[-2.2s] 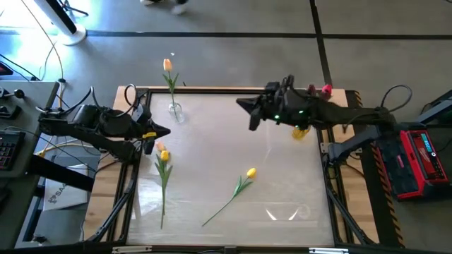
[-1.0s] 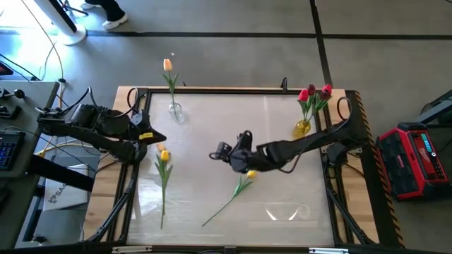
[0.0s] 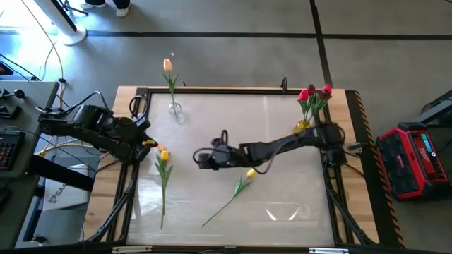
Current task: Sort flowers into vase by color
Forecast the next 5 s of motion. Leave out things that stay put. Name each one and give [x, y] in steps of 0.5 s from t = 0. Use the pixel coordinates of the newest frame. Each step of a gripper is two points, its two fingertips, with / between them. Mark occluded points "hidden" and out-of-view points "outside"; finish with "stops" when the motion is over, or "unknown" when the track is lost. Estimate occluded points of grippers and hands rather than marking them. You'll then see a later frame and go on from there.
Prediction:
peach tulip: [162, 176] [162, 176] [162, 176] [164, 177] [166, 179] [169, 181] [169, 181] [169, 181] [173, 181] [179, 169] [186, 154]
yellow tulip: [164, 184] [164, 184] [164, 184] [166, 186] [169, 188] [172, 191] [174, 192] stops
robot's left gripper: [157, 143]/[157, 144] [152, 146]/[153, 146] [155, 158]/[155, 158] [159, 168]/[162, 170] [161, 176]/[164, 178] [173, 184]/[176, 185] [169, 191]/[172, 193] [168, 189]/[171, 190] [169, 187]/[170, 188] [170, 178]/[170, 178] [181, 167]/[181, 167]
robot's right gripper: [199, 163]/[199, 163] [179, 167]/[180, 167] [195, 166]/[195, 166] [222, 164]/[222, 164] [240, 151]/[240, 151] [241, 154]/[241, 154] [241, 162]/[241, 162] [231, 168]/[231, 168] [233, 154]/[233, 154] [247, 131]/[247, 131] [260, 125]/[260, 125]

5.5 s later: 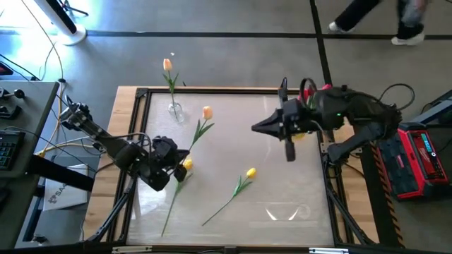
peach tulip: [194, 139] [192, 130] [191, 126] [194, 128] [197, 125] [198, 132] [187, 133] [177, 128] [170, 115] [164, 97] [158, 80]
robot's left gripper: [189, 151]/[189, 151] [185, 144]/[185, 144] [183, 140]/[183, 140] [186, 140]/[186, 140] [192, 136]/[192, 136] [194, 143]/[194, 143] [182, 146]/[182, 146] [173, 140]/[173, 140] [169, 126]/[169, 126] [171, 107]/[171, 107] [169, 88]/[169, 88]
robot's right gripper: [254, 126]/[254, 126] [263, 112]/[263, 112] [266, 111]/[266, 111] stops

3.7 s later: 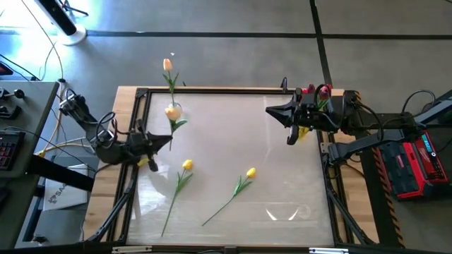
peach tulip: [174, 126] [168, 108] [162, 90] [157, 76] [161, 75] [163, 75] [165, 75] [164, 78] [163, 81] [162, 84] [162, 87]
robot's left gripper: [172, 137]/[172, 137] [169, 118]/[169, 118] [169, 99]/[169, 99] [167, 83]/[167, 83] [170, 78]/[170, 78] [171, 80]/[171, 80] [172, 84]/[172, 84] [169, 88]/[169, 88] [167, 91]/[167, 91] [167, 94]/[167, 94] [166, 98]/[166, 98]

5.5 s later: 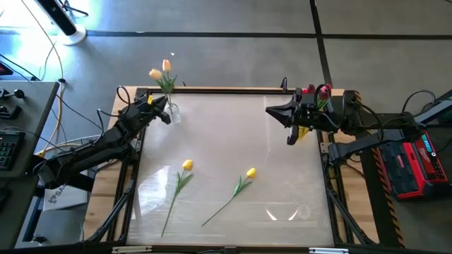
robot's left gripper: [166, 97]/[167, 98] [167, 96]/[173, 101] [161, 90]/[168, 98] [175, 109]/[178, 119] [190, 135]/[188, 147] [219, 146]/[217, 156] [232, 156]/[233, 164] [234, 179]/[236, 184] [233, 189]/[235, 193] [230, 190]/[233, 195] [237, 194]/[240, 200]

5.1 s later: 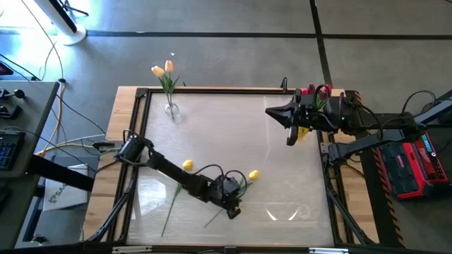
yellow tulip: [235, 196] [232, 193] [232, 193] [234, 193] [239, 188] [244, 172] [227, 144] [189, 113] [186, 103] [183, 92] [178, 85]
robot's left gripper: [236, 194]/[239, 200] [231, 190]/[233, 195] [231, 192]/[233, 196] [232, 195]/[232, 195] [239, 190]/[239, 190] [248, 171]/[248, 171] [232, 149]/[232, 149] [193, 120]/[193, 120] [150, 93]/[150, 93] [158, 93]/[158, 93] [177, 84]/[177, 84]

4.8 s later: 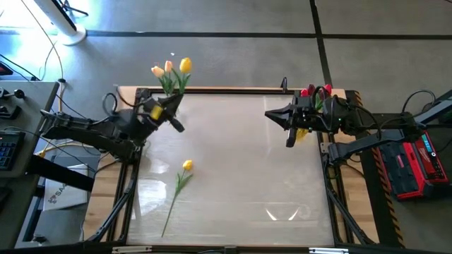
yellow tulip: [182, 86] [173, 84] [165, 81] [160, 79] [164, 81] [168, 83] [172, 93] [175, 98] stops
robot's left gripper: [181, 94]/[181, 94] [181, 86]/[181, 86] [164, 81]/[164, 81] [163, 81]/[163, 81] [169, 82]/[169, 82] [169, 81]/[170, 82] [175, 87]/[179, 90] [182, 97]/[186, 101] [184, 107]/[186, 110] [186, 120]/[186, 120] [192, 123]/[192, 123]

